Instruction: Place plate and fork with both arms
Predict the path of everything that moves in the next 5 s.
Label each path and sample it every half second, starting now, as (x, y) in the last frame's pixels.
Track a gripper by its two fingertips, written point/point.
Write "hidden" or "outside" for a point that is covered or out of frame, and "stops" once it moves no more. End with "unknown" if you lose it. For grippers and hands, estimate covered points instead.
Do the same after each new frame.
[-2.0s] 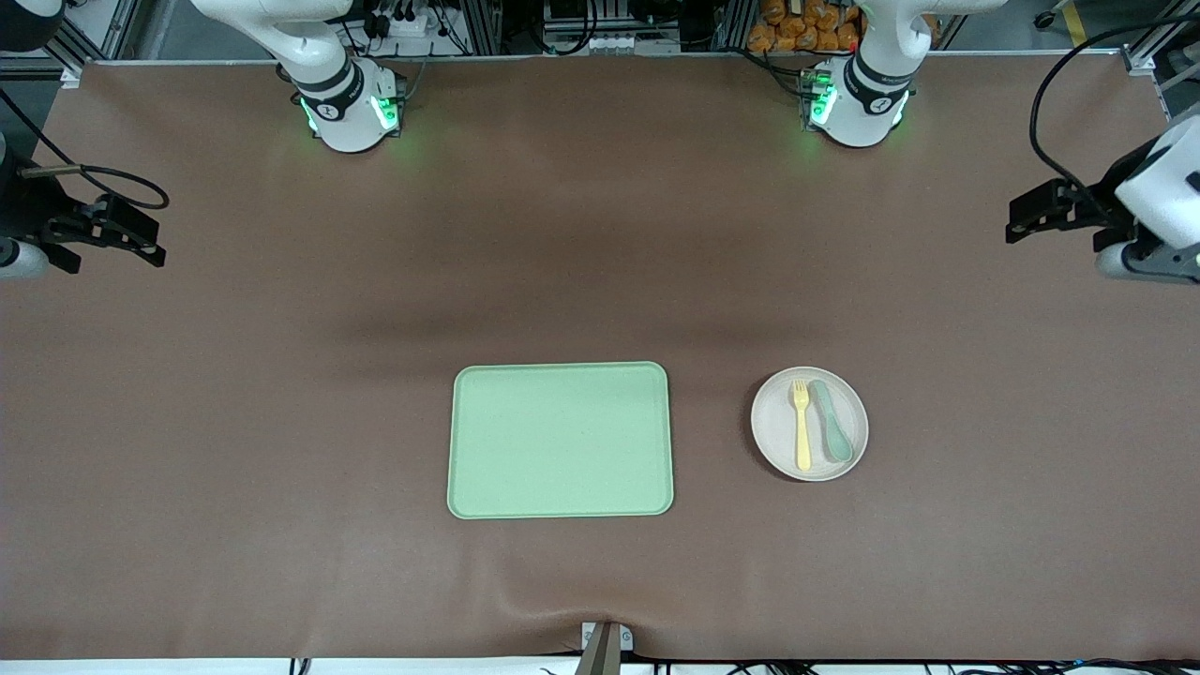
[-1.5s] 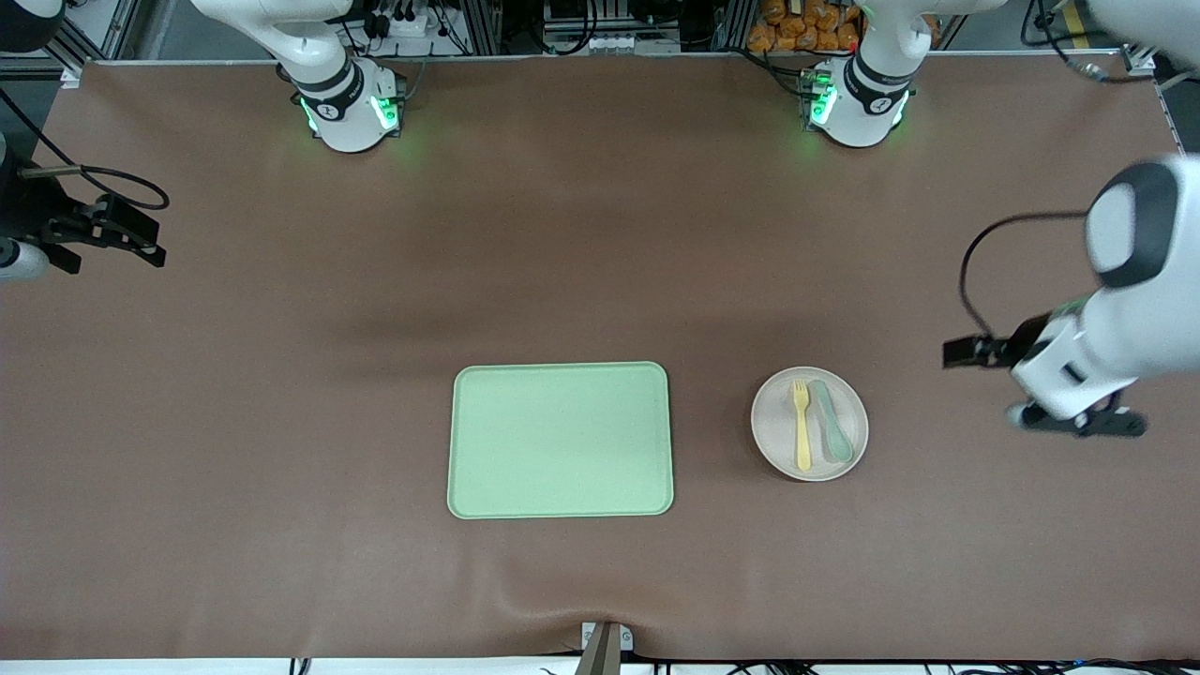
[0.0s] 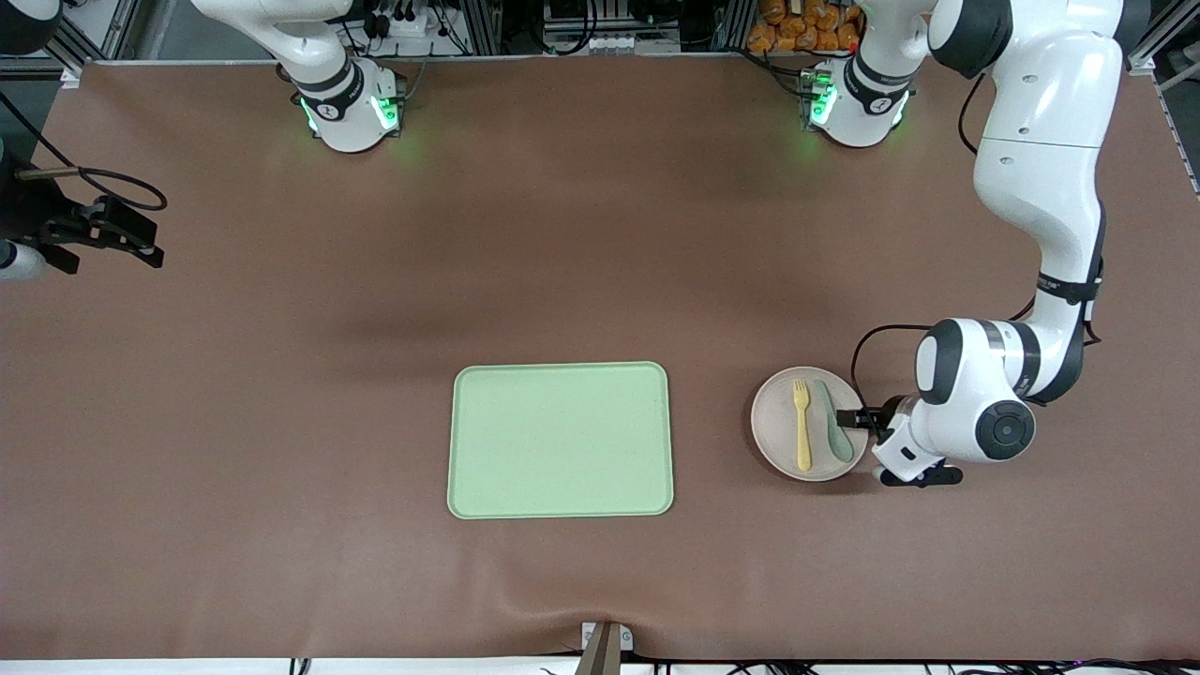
round beige plate: (810, 424) (811, 421) (812, 419) (805, 433) (784, 443) (710, 438) (636, 433) (584, 431) stops
yellow fork: (802, 424) (805, 422) (808, 421) (803, 433) (778, 443) (704, 438) (630, 433) (577, 431) (576, 439) stops
grey-green spoon: (831, 422) (833, 422) (834, 423) (830, 433) (810, 443) (736, 437) (662, 431) (609, 428) (606, 430) (600, 422) (600, 422)
robot's left gripper: (844, 417)/(893, 415) (845, 419)/(884, 418) (854, 428)/(865, 427) (857, 433)/(860, 433) (837, 439)/(840, 439) (777, 438)/(780, 438) (660, 426)/(663, 426) (633, 424)/(636, 424) (635, 453)/(667, 449) (826, 439)/(888, 430) (1027, 316)/(1101, 312)
robot's right gripper: (80, 266)/(158, 260) (80, 266)/(158, 261) (78, 266)/(155, 261) (76, 267)/(154, 262) (74, 267)/(152, 262) (73, 267)/(151, 262) (71, 267)/(148, 263) (72, 268)/(149, 264) (72, 268)/(149, 264) (75, 269)/(151, 265) (100, 280)/(173, 272)

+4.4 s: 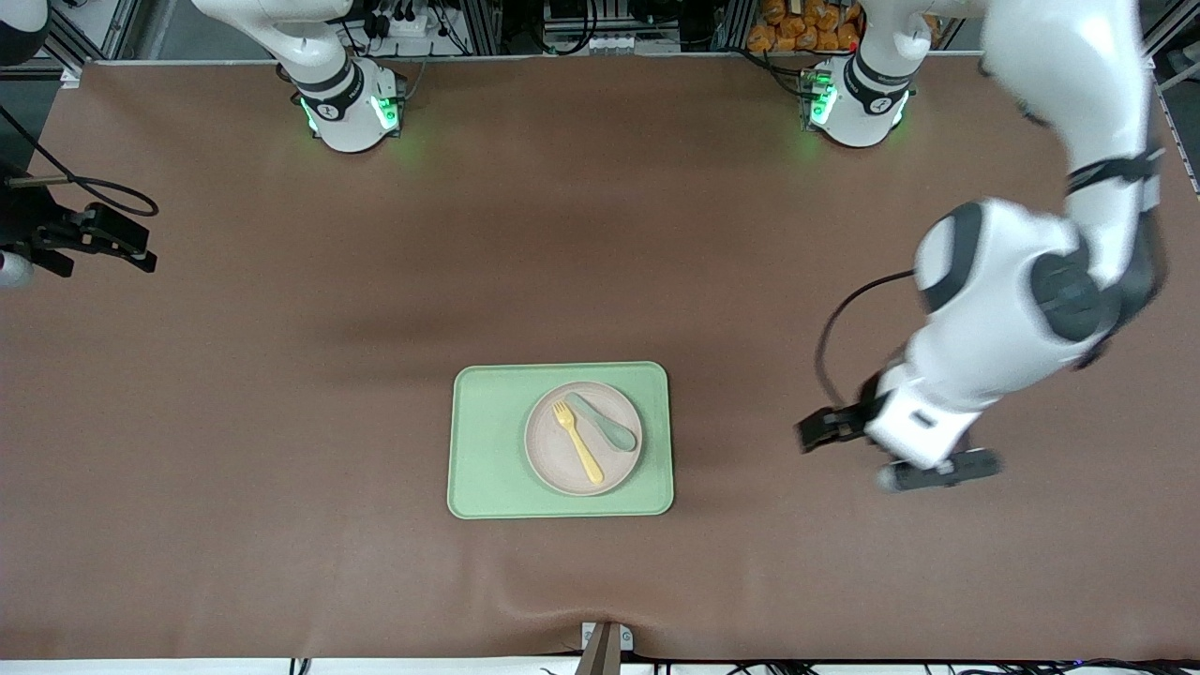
robot's left gripper: (800, 447)/(860, 438) (1013, 330)/(1086, 325) (1082, 240)/(1160, 236) (1060, 210)/(1140, 211) (1054, 198)/(1136, 200) stops
robot's right gripper: (74, 269)/(151, 265) (94, 277)/(167, 270) (184, 316)/(253, 302) (310, 384)/(373, 361) (433, 447)/(489, 420) (496, 451)/(548, 428) (538, 447)/(577, 427) (545, 447)/(578, 429) (543, 448)/(574, 430) (549, 442)/(579, 425) (551, 439)/(579, 423)

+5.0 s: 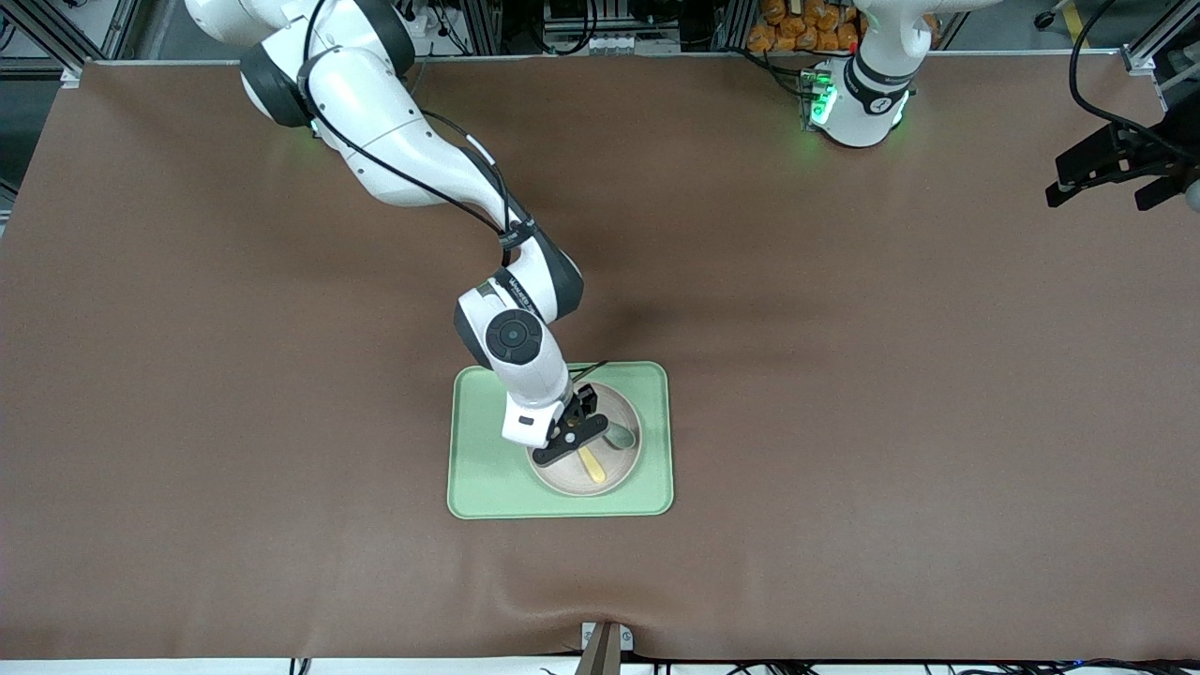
yellow fork: (579, 441) (579, 441) (577, 441) (575, 441) (569, 441) (528, 453) (496, 462) (490, 459) stops
robot's left gripper: (1053, 199)/(1135, 202) (1053, 199)/(1135, 202) (1053, 199)/(1135, 202) (1053, 199)/(1135, 202) (1052, 201)/(1134, 203) (1017, 247)/(1094, 251) (883, 339)/(952, 341) (853, 390)/(907, 377) (987, 304)/(1067, 305) (1059, 189)/(1148, 196) (1083, 175)/(1173, 179)
robot's right gripper: (551, 439)/(579, 423) (558, 436)/(573, 427) (564, 433)/(568, 432) (565, 434)/(568, 432) (562, 431)/(566, 429) (515, 444)/(520, 443) (487, 451)/(491, 451) (483, 446)/(495, 445) (451, 441)/(499, 437) (365, 448)/(418, 440) (288, 430)/(347, 424)

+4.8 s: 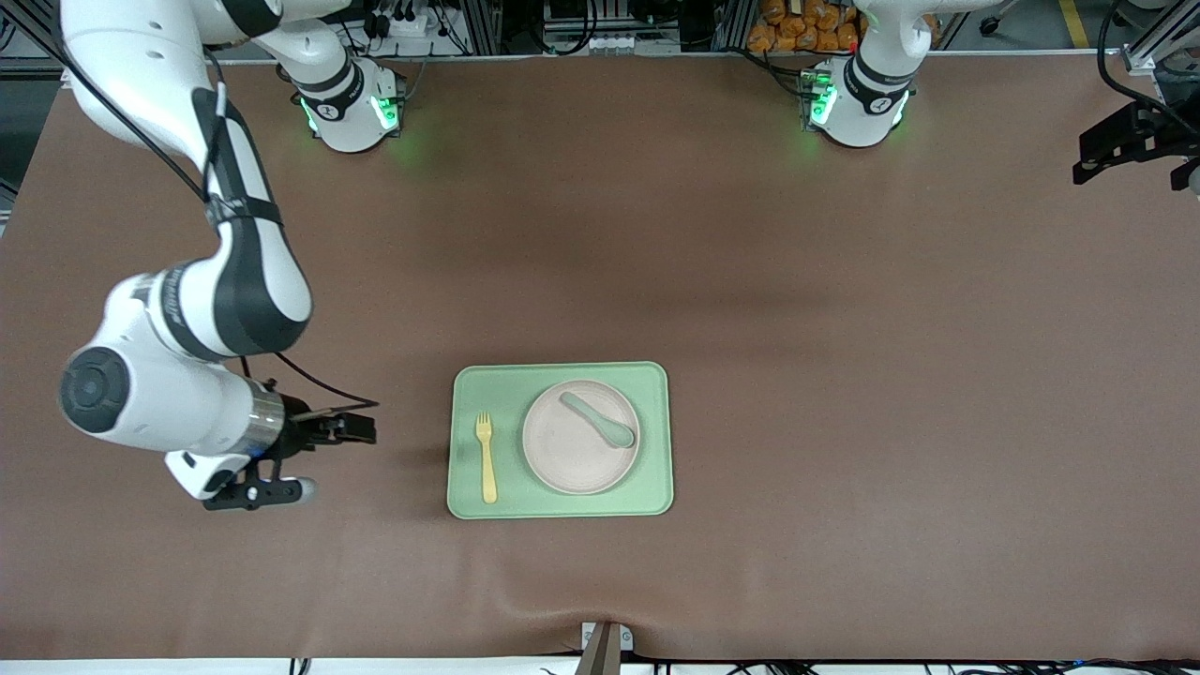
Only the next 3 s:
robot's left gripper: (1078, 177)/(1169, 182) (1063, 173)/(1149, 182) (1046, 169)/(1131, 185) (1035, 169)/(1122, 185) (1046, 172)/(1134, 182) stops
robot's right gripper: (318, 445)/(374, 438) (235, 407)/(297, 403) (188, 355)/(251, 351) (152, 298)/(223, 294) (98, 275)/(174, 271) (101, 265)/(180, 261) (110, 272)/(188, 269)

